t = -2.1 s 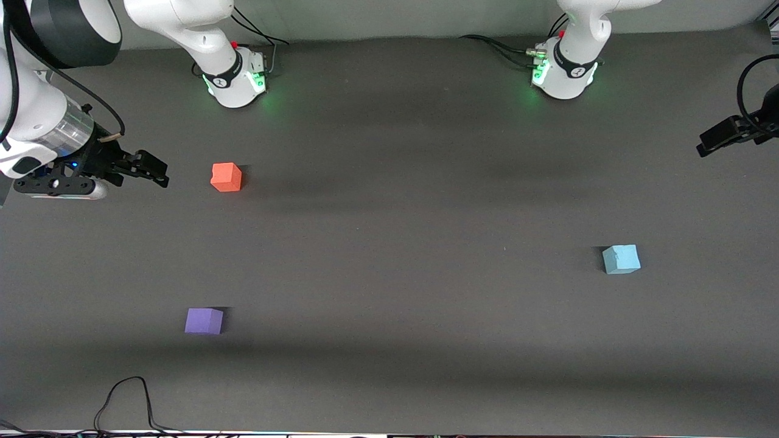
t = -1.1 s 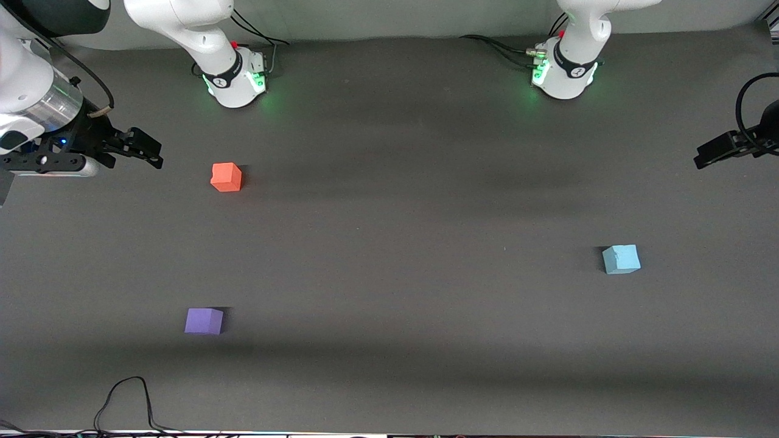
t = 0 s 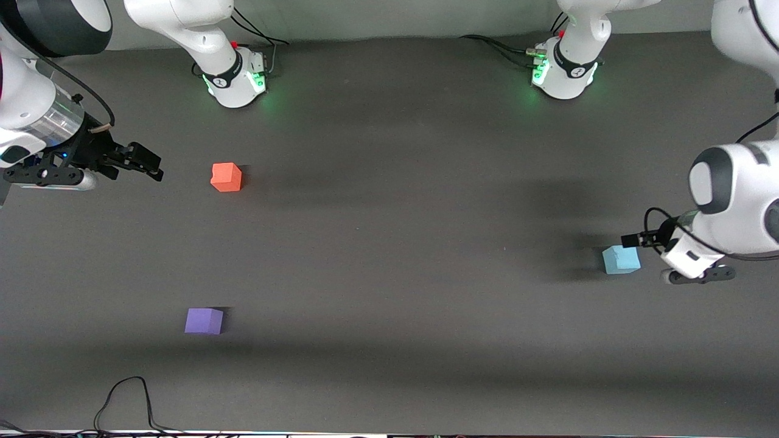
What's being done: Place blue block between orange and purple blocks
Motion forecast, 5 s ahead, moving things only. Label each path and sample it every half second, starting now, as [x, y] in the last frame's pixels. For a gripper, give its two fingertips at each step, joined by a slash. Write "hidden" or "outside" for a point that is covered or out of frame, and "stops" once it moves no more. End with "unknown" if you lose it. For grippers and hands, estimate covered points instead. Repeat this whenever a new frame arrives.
light blue block: [621, 259] [621, 259] [621, 259] [622, 257] [641, 219] [662, 179] [600, 166] [549, 195] hidden hidden hidden
robot's left gripper: [626, 242]/[663, 238] [608, 259]/[641, 256] [605, 262]/[638, 259] [612, 261]/[631, 259] [649, 215]/[672, 213] [692, 154]/[720, 151] [579, 170]/[605, 165] [535, 200]/[561, 193] [418, 202]/[440, 194] [368, 207]/[386, 201] [366, 215]/[383, 209]

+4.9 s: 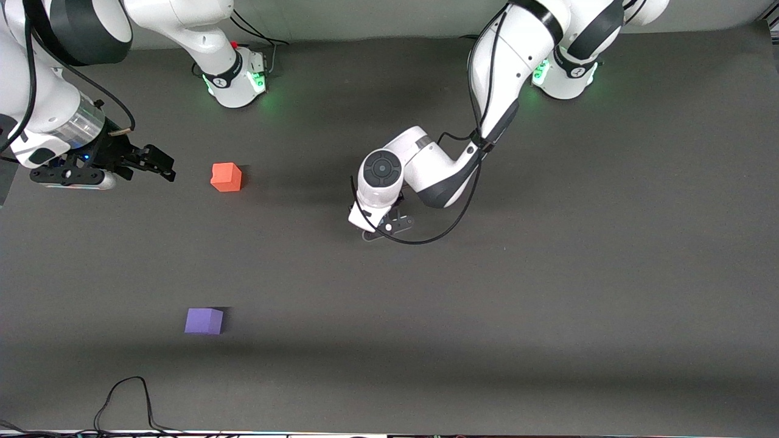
light blue block: hidden hidden [374, 215] [374, 215] [374, 216] [374, 217] [375, 218] [353, 223] [287, 238] [239, 240] [221, 241]
robot's left gripper: [365, 214]/[382, 208] [358, 222]/[389, 211] [437, 242]/[474, 226] [602, 258]/[644, 248] [679, 254]/[720, 248] [660, 247]/[701, 242] [671, 224]/[716, 220] [659, 190]/[709, 180] [672, 185]/[722, 174] stops
robot's right gripper: [133, 177]/[172, 178] [134, 177]/[173, 179] [182, 176]/[221, 171] [298, 189]/[333, 173] [345, 212]/[376, 197] [362, 217]/[391, 205] [368, 220]/[386, 213] [345, 230]/[364, 226] [278, 240]/[299, 239] [199, 244]/[218, 243] [215, 245]/[233, 243]

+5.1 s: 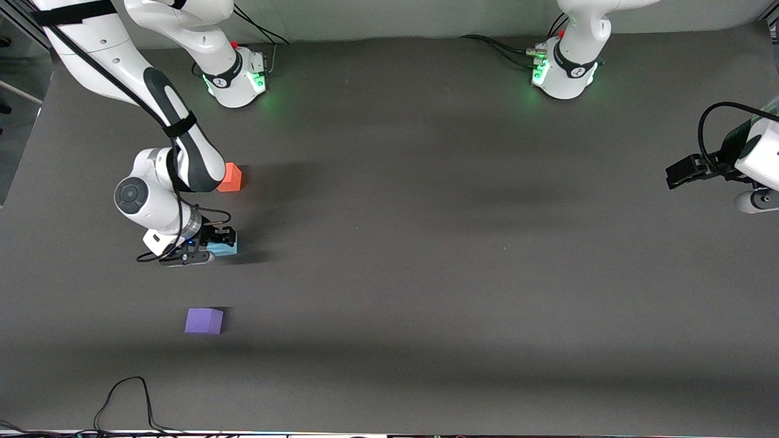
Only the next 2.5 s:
robot's left gripper: [672, 184]/[724, 176] [673, 184]/[725, 177] [679, 186]/[732, 179] [684, 181]/[737, 173] [682, 172]/[735, 164] [679, 157]/[732, 149]
robot's right gripper: [214, 245]/[231, 243] [209, 246]/[227, 244] [205, 246]/[229, 244] [176, 243]/[209, 240] [112, 195]/[152, 190] [84, 172]/[126, 167]

